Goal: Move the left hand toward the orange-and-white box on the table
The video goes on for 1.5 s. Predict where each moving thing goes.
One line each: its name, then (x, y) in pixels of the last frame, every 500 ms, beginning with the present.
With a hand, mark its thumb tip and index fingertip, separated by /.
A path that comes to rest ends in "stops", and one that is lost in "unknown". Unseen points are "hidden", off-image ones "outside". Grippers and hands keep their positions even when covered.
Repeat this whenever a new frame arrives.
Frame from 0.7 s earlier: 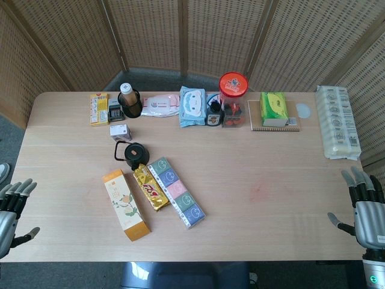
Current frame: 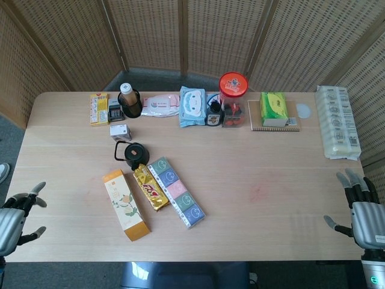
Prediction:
left robot hand: (45, 228)/(45, 183) (65, 213)/(73, 182) (91, 223)/(106, 195) (98, 224)/(114, 197)

